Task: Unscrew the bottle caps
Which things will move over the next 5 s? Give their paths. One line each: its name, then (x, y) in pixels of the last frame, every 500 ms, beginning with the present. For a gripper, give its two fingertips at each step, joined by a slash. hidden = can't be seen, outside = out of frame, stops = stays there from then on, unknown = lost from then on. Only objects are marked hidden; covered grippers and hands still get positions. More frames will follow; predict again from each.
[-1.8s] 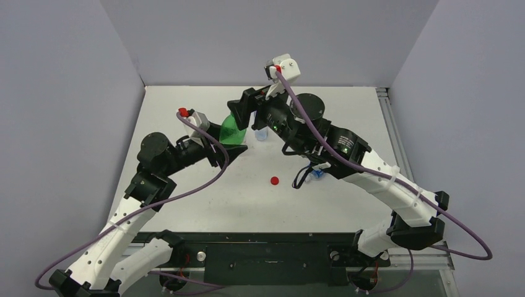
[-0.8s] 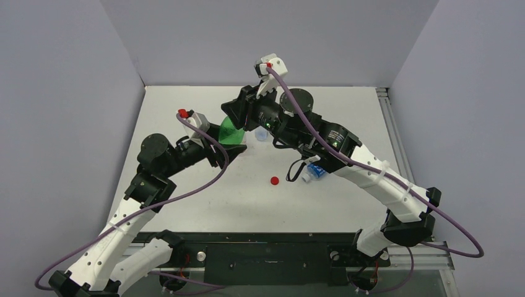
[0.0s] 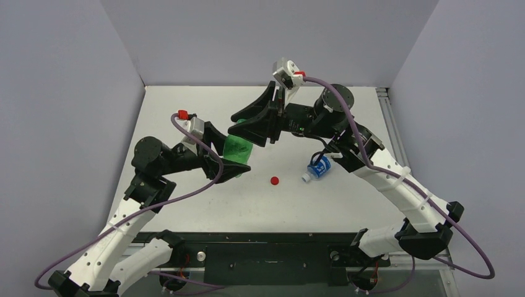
green plastic bottle: (238, 147) (230, 129) (228, 126) (228, 126) (232, 130) (236, 137) (240, 150) (238, 136) (236, 132) (237, 136) (240, 143)
robot's left gripper: (248, 149)/(250, 163) (236, 126)/(245, 138) (234, 124)/(243, 136) (234, 125)/(243, 136) (234, 125)/(244, 136) (246, 140)/(251, 152) (251, 154)/(251, 168) (247, 137)/(252, 150) (243, 131)/(250, 144) (242, 132)/(249, 145) (251, 149)/(252, 163)
robot's right gripper: (230, 128)/(232, 120) (230, 93)/(252, 83) (221, 105)/(235, 99) (223, 101)/(229, 99) (224, 101)/(230, 98) (232, 117)/(235, 112) (240, 130)/(240, 124) (233, 100)/(257, 85) (223, 108)/(239, 101) (226, 108)/(233, 105) (227, 132)/(228, 125)

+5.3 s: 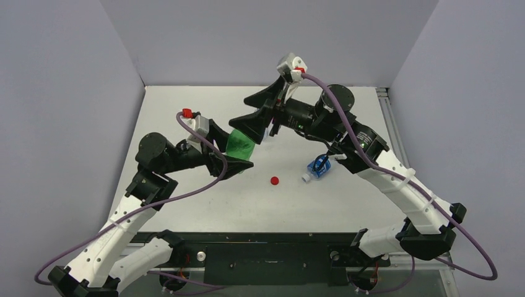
green plastic bottle: (240, 145) (235, 128) (234, 128) (235, 130) (243, 154) (242, 143) (237, 130) (236, 130) (243, 146) (244, 148) (238, 132)
robot's left gripper: (250, 146)/(253, 160) (239, 128)/(247, 139) (238, 127)/(247, 139) (240, 130)/(248, 141) (255, 159)/(254, 174) (250, 139)/(255, 153) (241, 128)/(250, 140) (241, 129)/(249, 141) (254, 151)/(256, 166) (253, 150)/(256, 165) (241, 131)/(250, 143)
robot's right gripper: (231, 120)/(243, 103) (231, 94)/(256, 85) (223, 105)/(234, 100) (226, 103)/(232, 101) (233, 140)/(233, 134) (242, 101)/(263, 88) (226, 108)/(243, 101) (226, 108)/(233, 105) (229, 132)/(231, 127) (235, 117)/(250, 103) (232, 102)/(252, 96)

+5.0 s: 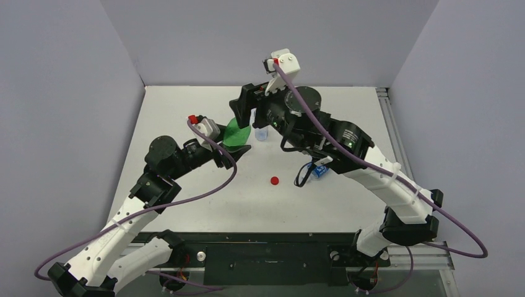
green plastic bottle: (238, 132) (236, 131) (235, 132) (237, 137) (243, 153) (241, 140) (240, 136) (242, 140) (245, 155) (246, 150) (241, 131)
robot's left gripper: (241, 131)/(249, 143) (240, 130)/(249, 142) (240, 130)/(249, 141) (242, 133)/(251, 145) (256, 157)/(256, 173) (252, 142)/(257, 156) (247, 134)/(254, 147) (249, 138)/(255, 151) (258, 161)/(257, 177) (256, 149)/(259, 165) (246, 129)/(255, 143)
robot's right gripper: (232, 102)/(252, 96) (230, 105)/(242, 101) (228, 108)/(234, 106) (227, 112)/(233, 109) (231, 142)/(229, 135) (243, 110)/(264, 95) (235, 108)/(242, 106) (233, 111)/(239, 108) (236, 142)/(235, 136) (240, 120)/(254, 101) (234, 101)/(251, 94)

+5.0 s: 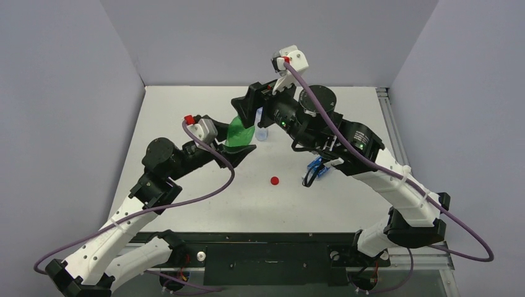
green plastic bottle: (241, 131) (240, 130) (238, 131) (238, 135) (240, 145) (240, 150) (241, 138) (240, 136) (239, 135) (239, 138) (240, 145)
robot's left gripper: (247, 129)/(255, 143) (245, 127)/(254, 140) (243, 125)/(257, 146) (249, 129)/(255, 141) (257, 143)/(259, 158) (257, 147)/(259, 163) (253, 136)/(259, 150) stops
robot's right gripper: (234, 101)/(252, 93) (230, 110)/(243, 104) (230, 112)/(237, 109) (228, 115)/(234, 112) (227, 127)/(230, 120) (230, 125)/(238, 106) (237, 105)/(253, 96) (228, 115)/(240, 108) (227, 117)/(235, 113) stops

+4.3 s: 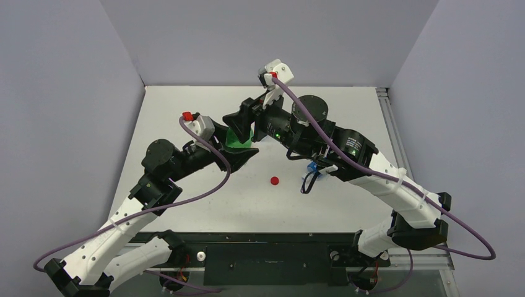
green plastic bottle: (239, 135) (239, 142) (240, 149) (241, 150) (241, 145) (242, 139) (241, 136) (241, 135) (244, 141) (244, 145) (243, 146)
robot's left gripper: (250, 134)/(257, 146) (250, 134)/(257, 146) (253, 137)/(259, 150) (259, 159)/(257, 177) (260, 151)/(261, 168) (256, 135)/(262, 149) (255, 133)/(261, 146) (254, 132)/(261, 144) (259, 137)/(264, 150) (261, 149)/(260, 164) (262, 152)/(261, 168)
robot's right gripper: (225, 117)/(237, 110) (228, 115)/(235, 111) (227, 117)/(233, 113) (224, 149)/(221, 140) (236, 125)/(247, 100) (232, 111)/(246, 101) (228, 107)/(236, 101) (229, 106)/(235, 102) (232, 112)/(236, 107) (232, 127)/(231, 119) (241, 124)/(238, 98)

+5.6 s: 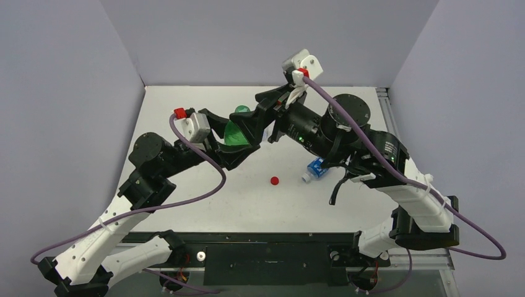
green plastic bottle: (239, 131) (239, 128) (241, 147) (242, 157) (243, 150) (243, 139) (240, 132) (242, 133) (248, 151) (249, 158) (246, 144)
robot's left gripper: (252, 126)/(259, 142) (252, 125)/(259, 140) (259, 139)/(263, 154) (262, 164)/(258, 182) (264, 163)/(261, 181) (257, 135)/(263, 151) (253, 128)/(261, 142) (254, 129)/(261, 143) (269, 165)/(266, 183) (269, 161)/(267, 179) (262, 140)/(265, 158)
robot's right gripper: (233, 113)/(253, 99) (236, 110)/(243, 105) (239, 121)/(242, 114) (242, 145)/(239, 137) (248, 141)/(243, 120) (238, 114)/(260, 95) (232, 112)/(243, 104) (234, 109)/(240, 105) (240, 144)/(238, 136) (246, 117)/(257, 93) (252, 111)/(273, 96)

